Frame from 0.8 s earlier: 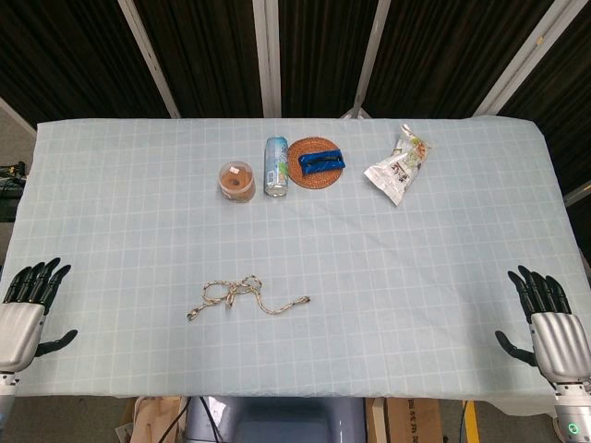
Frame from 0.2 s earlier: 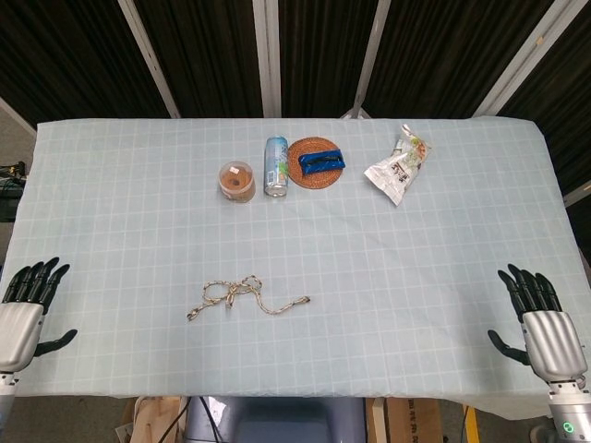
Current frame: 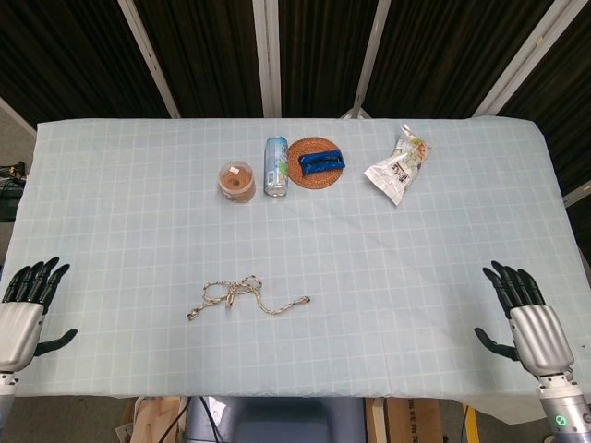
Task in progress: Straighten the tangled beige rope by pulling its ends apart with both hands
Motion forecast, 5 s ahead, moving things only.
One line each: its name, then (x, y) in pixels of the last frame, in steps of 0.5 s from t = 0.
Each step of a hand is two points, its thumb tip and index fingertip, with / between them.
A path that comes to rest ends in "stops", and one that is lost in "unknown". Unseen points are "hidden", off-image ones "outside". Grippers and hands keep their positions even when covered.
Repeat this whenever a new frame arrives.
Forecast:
beige braided rope: (243, 292) (243, 292) (243, 292) (243, 292) (243, 292) (243, 292) (243, 292) (243, 293) (246, 293) (251, 293) (259, 294)
left robot hand: (77, 330)/(69, 265) (78, 330)/(71, 265) (80, 330)/(74, 265) (81, 330)/(76, 264) (82, 329)/(77, 264) (82, 329)/(77, 263) (83, 329)/(78, 263) (84, 329)/(78, 263) (87, 329)/(81, 263) (100, 329)/(98, 267) (147, 322)/(151, 283)
right robot hand: (476, 329)/(484, 269) (402, 337)/(396, 301) (353, 333)/(343, 309) (324, 321)/(317, 302) (306, 316)/(300, 300) (295, 314)/(291, 301) (293, 313)/(291, 304) (293, 313)/(293, 307) (300, 310)/(300, 305) (315, 304)/(316, 299) (325, 301)/(326, 296)

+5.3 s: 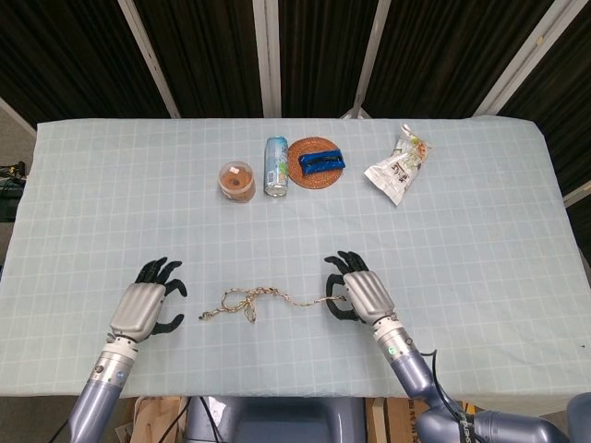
beige braided rope: (261, 294) (262, 294) (263, 294) (264, 294) (264, 294) (266, 294) (269, 282) (284, 285) (287, 282) (289, 283) (294, 285)
left robot hand: (183, 316)/(186, 295) (204, 317)/(207, 302) (211, 318)/(211, 307) (215, 317)/(216, 309) (215, 314)/(216, 308) (201, 297)/(201, 292) (162, 278)/(162, 272) (126, 280)/(126, 274) (110, 282)/(110, 278) (110, 284)/(110, 280) (116, 286)/(116, 281)
right robot hand: (328, 300)/(329, 295) (328, 300)/(329, 295) (331, 299)/(331, 294) (331, 299)/(331, 294) (331, 300)/(332, 295) (346, 293)/(347, 288) (393, 278)/(395, 273) (443, 275)/(445, 270) (464, 275)/(465, 270) stops

